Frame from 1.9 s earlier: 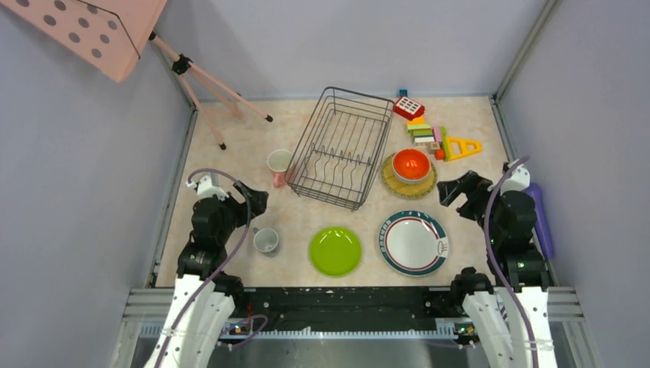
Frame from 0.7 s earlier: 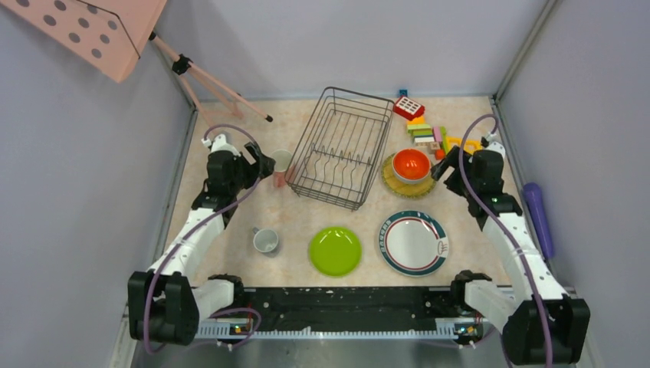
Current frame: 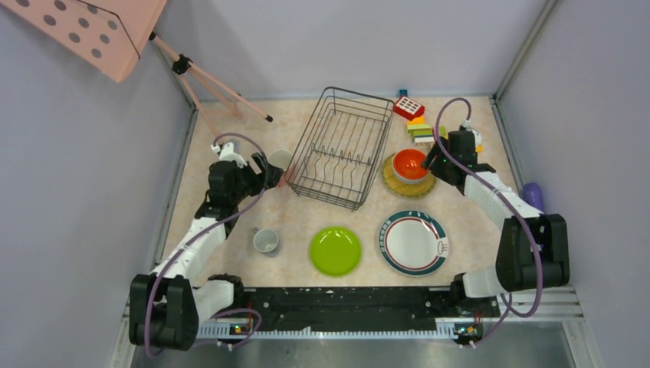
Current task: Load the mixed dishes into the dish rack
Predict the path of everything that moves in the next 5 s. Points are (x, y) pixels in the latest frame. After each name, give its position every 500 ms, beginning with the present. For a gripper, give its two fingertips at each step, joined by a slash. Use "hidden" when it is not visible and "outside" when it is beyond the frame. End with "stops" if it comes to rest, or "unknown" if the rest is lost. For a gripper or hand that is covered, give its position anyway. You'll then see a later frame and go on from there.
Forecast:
orange bowl: (410, 164) (411, 166) (413, 169) (405, 167) (399, 158) (384, 156) (381, 158) (380, 160) (380, 159) (380, 158) (377, 153)
robot's left gripper: (263, 178)/(282, 170) (266, 177)/(284, 171) (266, 176)/(284, 170) (271, 176)/(288, 171) (296, 169)/(311, 167) (332, 165)/(344, 162) (356, 154)/(369, 153) (359, 159)/(373, 158) stops
robot's right gripper: (423, 164)/(439, 172) (428, 171)/(429, 171) (432, 174)/(432, 174) (420, 173)/(420, 173) (416, 161)/(417, 161) (400, 154)/(400, 154) (396, 157)/(396, 157) stops

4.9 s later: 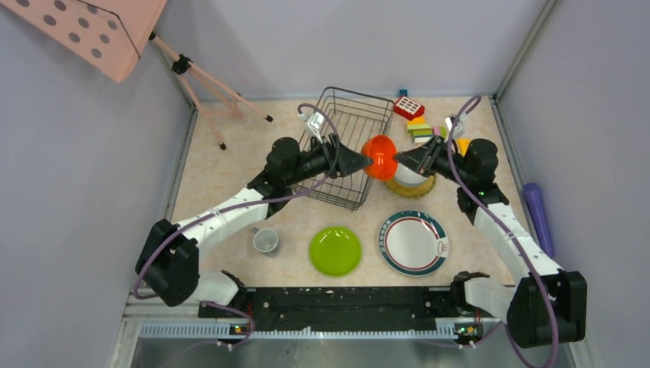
orange bowl: (380, 158) (360, 125) (345, 101) (333, 116) (338, 117) (339, 118) stops
robot's left gripper: (364, 161)/(372, 160) (351, 154)/(365, 155) (327, 104)/(347, 113) (328, 113)/(338, 129) (338, 110)/(344, 126) (339, 114)/(344, 133) (339, 116)/(349, 137) (342, 107)/(342, 107) (329, 120)/(329, 120) (336, 124)/(336, 124) (328, 127)/(343, 128)
robot's right gripper: (394, 156)/(395, 156) (393, 150)/(406, 154) (406, 148)/(423, 152) (413, 143)/(431, 148) (413, 142)/(431, 147) (411, 142)/(429, 147) (411, 151)/(431, 158) (412, 156)/(432, 163) (413, 156)/(433, 163) (416, 159)/(436, 169) (418, 174)/(432, 184)

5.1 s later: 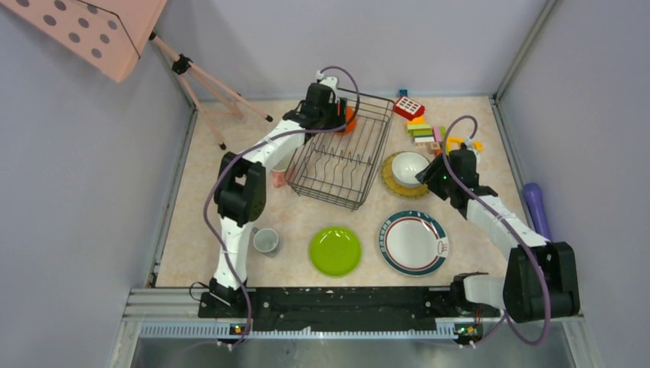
white bowl: (410, 170) (406, 176) (404, 163) (400, 164) (399, 166) (400, 168) (398, 167) (378, 146) (356, 137) (365, 122) (361, 123)
robot's left gripper: (327, 123)/(345, 124) (333, 116)/(355, 118) (356, 138)/(374, 137) (372, 146)/(388, 146) (381, 158)/(394, 159) (381, 164)/(395, 164) (382, 165)/(394, 166) (359, 139)/(378, 143) (356, 119)/(356, 119) (350, 113)/(358, 117) (345, 120)/(362, 123)
robot's right gripper: (418, 176)/(429, 184) (417, 188)/(417, 188) (418, 169)/(418, 169) (412, 169)/(412, 169) (411, 169)/(411, 170) (412, 171)/(412, 171) (412, 169)/(414, 170) (411, 161)/(428, 169) (416, 161)/(435, 168) (409, 162)/(427, 169) (406, 161)/(424, 167)

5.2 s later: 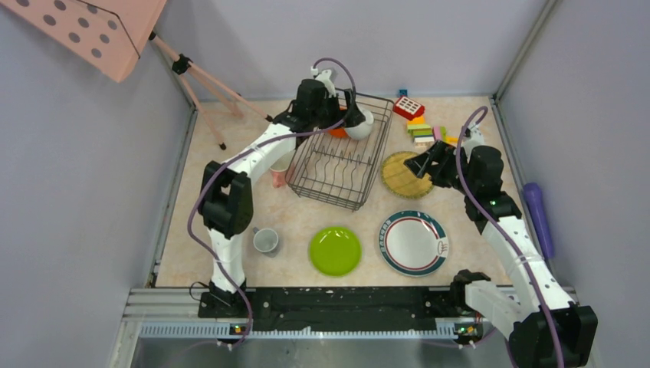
white bowl: (359, 124) (359, 124) (359, 124) (359, 124) (359, 124) (358, 125) (357, 125) (362, 128) (367, 134) (364, 137) (358, 141)
robot's left gripper: (342, 121)/(364, 118) (344, 127)/(364, 116) (338, 131)/(358, 118) (344, 130)/(363, 118) (347, 129)/(364, 119) (348, 128)/(363, 120) (343, 133)/(360, 124) (354, 131)/(368, 121) (356, 140)/(369, 128) (348, 140)/(366, 127) (337, 136)/(358, 127)
robot's right gripper: (406, 161)/(424, 167) (406, 161)/(424, 167) (406, 161)/(425, 167) (406, 161)/(425, 166) (406, 161)/(425, 167) (406, 162)/(425, 166) (406, 162)/(425, 166) (406, 162)/(425, 167) (406, 162)/(424, 167) (406, 162)/(427, 169) (417, 168)/(436, 181)

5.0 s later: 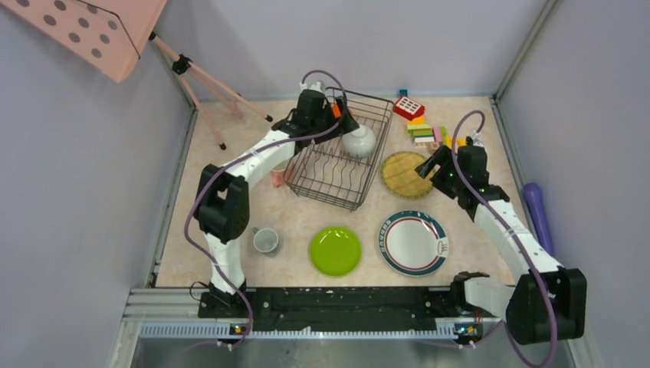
yellow woven-pattern plate: (408, 175) (408, 175) (408, 174) (410, 175) (410, 183) (402, 188) (406, 183) (408, 167) (398, 154) (385, 146) (377, 149)
robot's left gripper: (335, 135)/(357, 126) (320, 141)/(344, 138) (295, 158)/(318, 155) (300, 164)/(320, 161) (302, 169)/(321, 165) (299, 171)/(318, 167) (300, 172)/(319, 169) (306, 166)/(322, 165) (327, 160)/(341, 160) (326, 156)/(343, 156) (333, 150)/(348, 149)
robot's right gripper: (418, 169)/(436, 182) (419, 185)/(432, 198) (423, 188)/(423, 188) (436, 178)/(436, 178) (431, 192)/(431, 193) (419, 192)/(430, 204) (424, 192)/(424, 192) (437, 167)/(438, 167) (422, 162)/(422, 162) (412, 147)/(413, 147) (404, 148)/(404, 148)

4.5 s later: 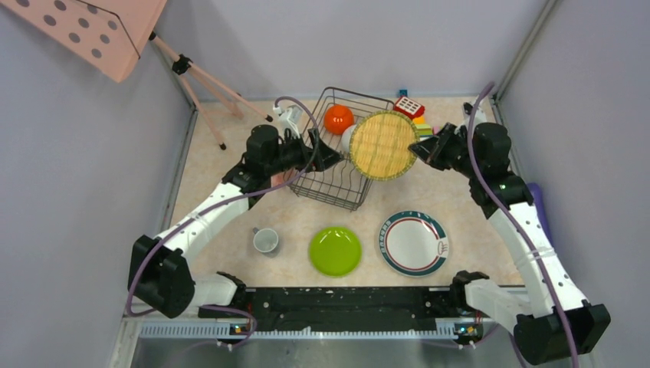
yellow woven-pattern plate: (383, 145) (377, 149) (371, 152) (343, 149) (303, 143) (293, 143) (301, 148) (316, 151) (321, 154) stops
robot's left gripper: (326, 156)/(343, 156) (334, 150)/(348, 148) (342, 145)/(348, 144) (326, 141)/(326, 141) (284, 133)/(284, 133) (279, 136)/(279, 136) (289, 135)/(289, 135) (289, 136)/(306, 140) (256, 141)/(282, 137) (253, 165)/(273, 152) (266, 166)/(267, 166)
robot's right gripper: (411, 147)/(412, 147) (403, 148)/(404, 148) (398, 151)/(398, 151) (391, 149)/(406, 154) (399, 153)/(417, 159) (401, 155)/(420, 162) (402, 156)/(421, 162) (402, 156)/(421, 163) (401, 160)/(421, 166) (376, 167)/(393, 172) (365, 171)/(383, 175)

